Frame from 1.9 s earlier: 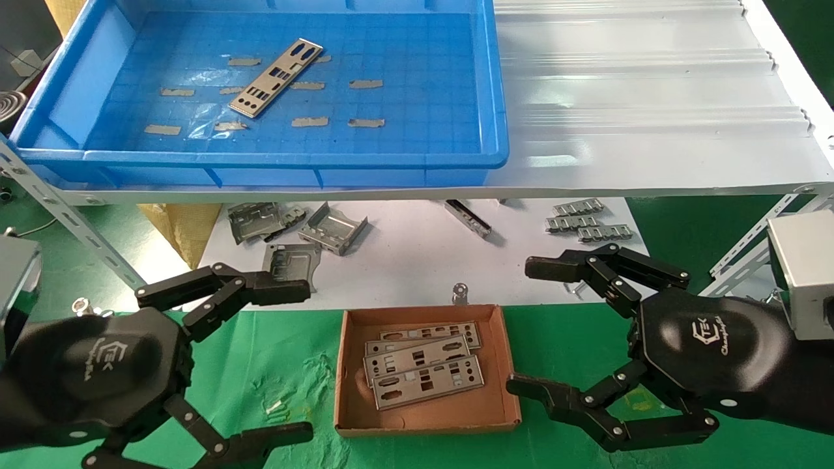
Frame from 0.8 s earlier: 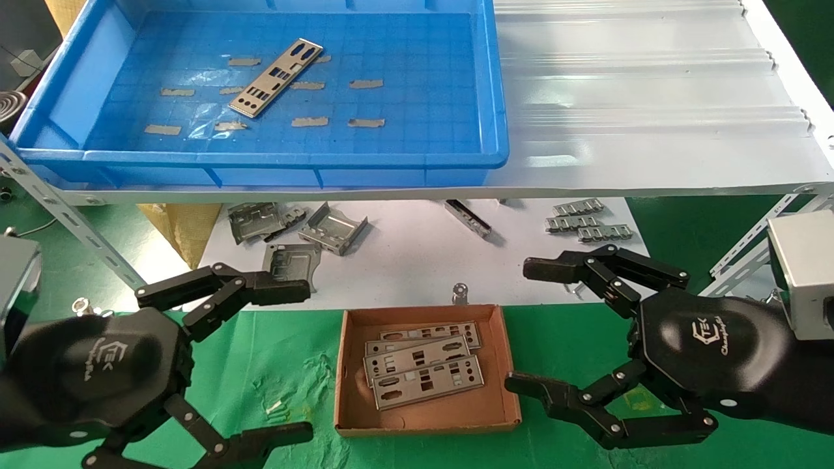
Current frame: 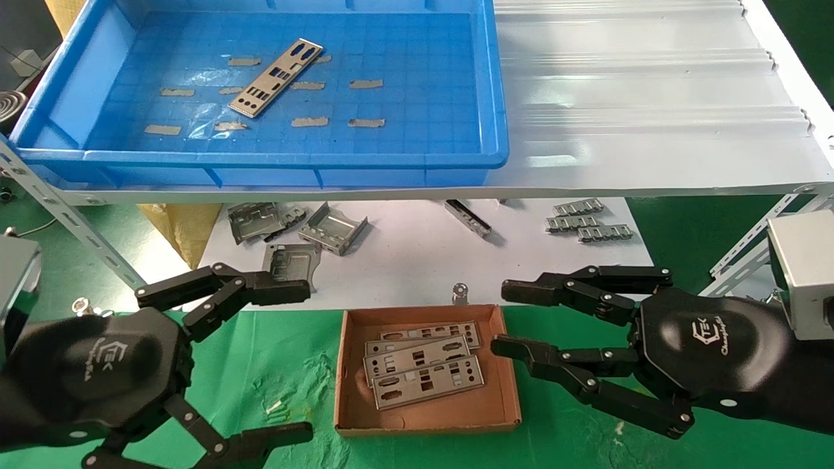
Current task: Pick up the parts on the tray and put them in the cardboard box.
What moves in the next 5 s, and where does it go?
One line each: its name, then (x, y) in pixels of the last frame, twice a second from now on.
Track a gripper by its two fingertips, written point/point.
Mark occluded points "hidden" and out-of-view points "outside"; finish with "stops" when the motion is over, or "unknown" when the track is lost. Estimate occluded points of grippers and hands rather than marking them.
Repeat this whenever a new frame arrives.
metal I/O shield plate: (276, 78) (276, 78) (276, 78) (276, 78) (276, 78) (276, 78) (276, 78) (277, 72) (278, 56) (280, 41) (321, 126)
robot's left gripper: (301, 418)/(301, 305) (301, 418)/(301, 305) (301, 418)/(301, 305) (312, 333)/(303, 236) (319, 70)/(281, 22) (314, 45)/(270, 16) (312, 62)/(269, 38) (311, 66)/(276, 46) (303, 57)/(283, 45) (310, 21)/(293, 11) (384, 54)/(372, 37)
robot's right gripper: (498, 348)/(506, 285) (495, 324)/(498, 304) (495, 316)/(496, 311) (495, 316)/(496, 311) (495, 316)/(496, 311) (495, 320)/(497, 307) (497, 340)/(503, 290) (506, 367)/(516, 272) (513, 380)/(524, 265) stops

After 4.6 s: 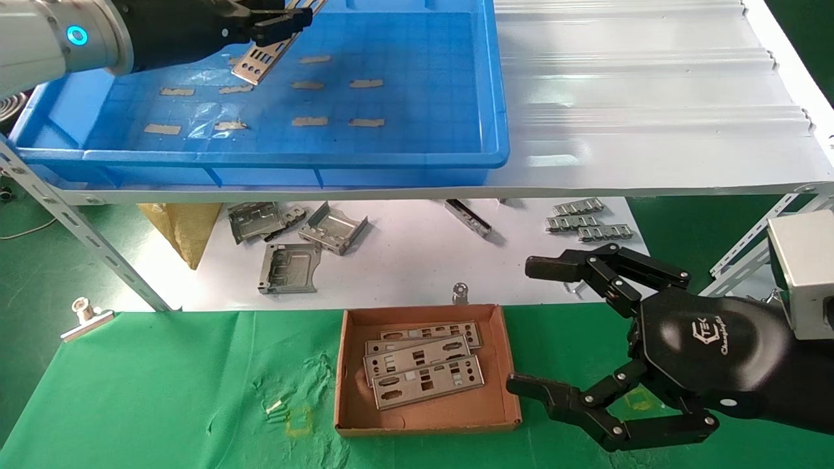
metal I/O shield plate: (280, 38) (331, 148) (383, 258) (434, 369) (427, 360) (419, 352) (412, 344) stops
robot's left gripper: (318, 15)/(302, 4) (399, 84)/(389, 64) (436, 307)/(437, 282) (451, 381)/(454, 358) (444, 368)/(445, 346) (456, 375)/(455, 339) (466, 386)/(462, 324) (451, 375)/(444, 307) (415, 353)/(404, 283) (370, 349)/(359, 272) (323, 380)/(318, 284)

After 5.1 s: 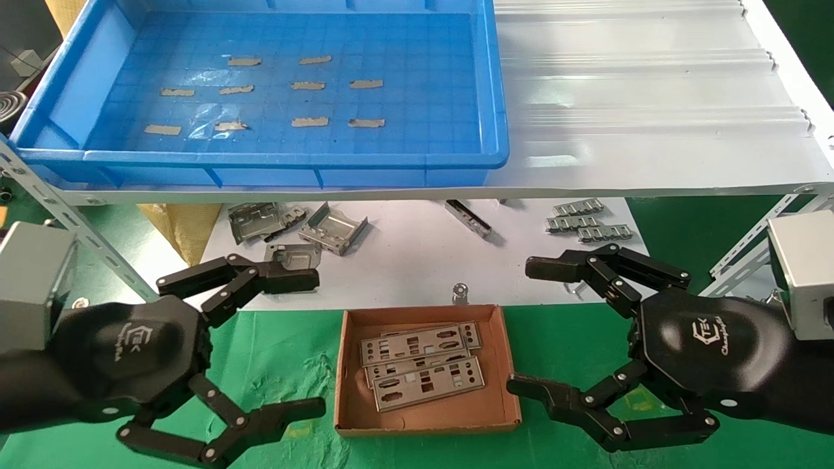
robot's left gripper: (315, 392)/(311, 291) (298, 429)/(299, 311) (300, 421)/(300, 307) stops

